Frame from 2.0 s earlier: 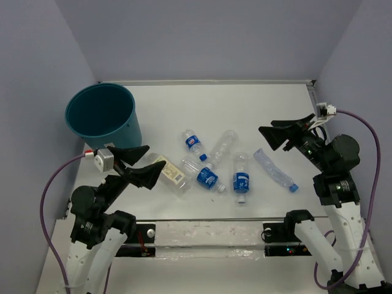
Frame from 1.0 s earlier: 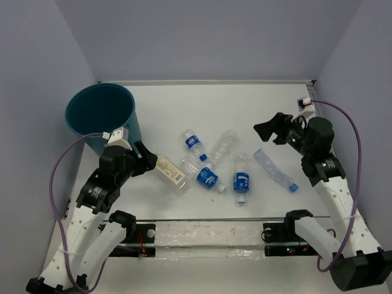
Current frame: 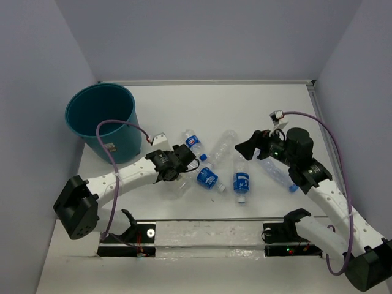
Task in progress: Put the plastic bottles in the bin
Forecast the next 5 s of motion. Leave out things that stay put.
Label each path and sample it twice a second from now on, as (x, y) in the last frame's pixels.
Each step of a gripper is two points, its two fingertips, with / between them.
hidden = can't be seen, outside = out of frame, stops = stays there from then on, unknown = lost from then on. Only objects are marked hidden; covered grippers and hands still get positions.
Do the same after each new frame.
large clear bottle with cream label: (170, 173) (170, 175) (175, 171) (147, 139) (95, 100) (92, 103) (91, 114) (101, 117) (111, 121) (118, 123) (118, 123)
small bottle with blue cap and label: (194, 144) (194, 144) (194, 144) (194, 144) (194, 144) (194, 144) (193, 143) (188, 130) (183, 116) (171, 95) (119, 80)
left gripper: (168, 164)/(182, 171) (164, 174)/(179, 173) (166, 171)/(183, 167) (140, 144)/(156, 133) (91, 113)/(105, 91) (87, 115)/(109, 87) (83, 117)/(113, 84) (93, 125)/(120, 103) (102, 133)/(126, 123) (108, 142)/(129, 140) (102, 146)/(121, 142)
right gripper: (235, 147)/(257, 131) (232, 152)/(255, 136) (231, 154)/(255, 138) (228, 153)/(251, 137) (220, 151)/(241, 135) (205, 143)/(225, 137) (192, 136)/(209, 136) (185, 125)/(201, 125) (177, 114)/(192, 114) (161, 91)/(176, 93) (108, 76)/(119, 66)

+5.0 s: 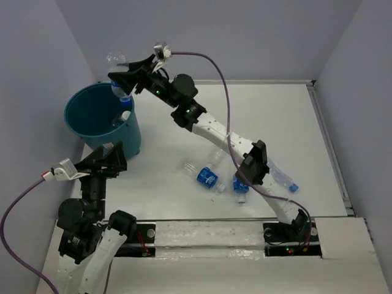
small bottle with blue cap and label: (119, 78) (116, 103) hidden hidden hidden hidden hidden hidden hidden hidden hidden
blue-label bottle with white cap: (202, 174) (202, 174) (202, 174) (202, 174) (202, 174) (202, 174) (201, 174) (195, 174) (190, 174) (177, 151) (104, 96)
blue-label bottle with white cap: (241, 176) (241, 176) (241, 176) (241, 176) (241, 176) (242, 177) (243, 176) (245, 173) (246, 170) (246, 166) (243, 162)
left gripper: (102, 146)/(121, 142) (101, 147)/(120, 142) (101, 146)/(120, 140) (132, 135)/(155, 139) (172, 146)/(189, 161) (188, 152)/(199, 172) (191, 152)/(200, 173) (187, 155)/(196, 171) (182, 157)/(193, 168) (161, 132)/(179, 136) (88, 100)/(105, 84)
right gripper: (108, 75)/(119, 64) (104, 94)/(123, 81) (126, 102)/(143, 85) (212, 156)/(227, 153) (237, 168)/(250, 169) (235, 170)/(249, 171) (235, 173)/(251, 173) (235, 168)/(252, 169) (236, 162)/(254, 164) (235, 157)/(254, 160) (232, 154)/(252, 156)

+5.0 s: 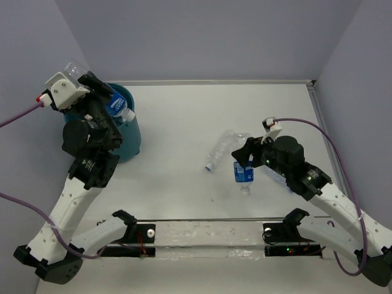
blue-label bottle with white cap: (100, 92) (91, 110) (89, 121) (94, 124) (96, 126) stops
blue-label bottle with white cap: (243, 162) (237, 154) (204, 130) (148, 95) (114, 89) (115, 111) (112, 120) stops
left gripper: (83, 98)/(100, 81) (67, 90)/(99, 63) (63, 94)/(98, 70) (75, 108)/(101, 99) (79, 121)/(99, 120) (81, 120)/(102, 119) (110, 111)/(130, 115) (195, 96)/(212, 113) (213, 126)/(227, 134) (216, 142)/(230, 151) (214, 144)/(226, 150)
right gripper: (232, 154)/(252, 156) (225, 146)/(246, 146) (193, 121)/(213, 119) (138, 85)/(154, 79) (104, 78)/(119, 72) (108, 93)/(127, 82) (146, 106)/(164, 92) (248, 124)/(263, 110) (254, 146)/(267, 149) (254, 154)/(267, 156) (251, 153)/(264, 153)

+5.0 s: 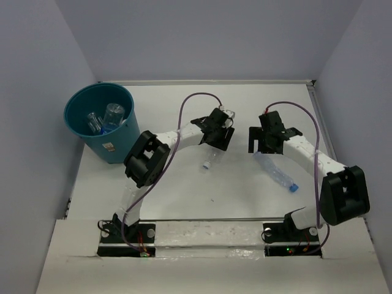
clear unlabelled bottle: (218, 149) (190, 120) (142, 91) (109, 79) (92, 87) (76, 94) hidden hidden (85, 116) stops
bluish crumpled bottle with blue cap: (275, 170) (273, 169) (269, 168) (258, 158) (236, 144) (213, 128) (181, 89) (147, 83) (126, 96) (119, 107) (116, 111)
left gripper: (214, 144)/(225, 149) (185, 118)/(198, 118) (134, 92)/(150, 83) (98, 82)/(117, 67) (77, 90)/(101, 70) (57, 98)/(87, 74) (55, 114)/(90, 84) (61, 104)/(86, 84) (69, 104)/(90, 90) (68, 104)/(89, 90) (62, 100)/(84, 86)
right gripper: (251, 153)/(263, 153) (250, 155)/(263, 154) (250, 151)/(263, 151) (242, 142)/(256, 141) (221, 130)/(237, 125) (200, 115)/(217, 106) (174, 72)/(191, 64) (143, 65)/(159, 58) (118, 82)/(136, 76) (110, 96)/(128, 87) (108, 99)/(127, 87)

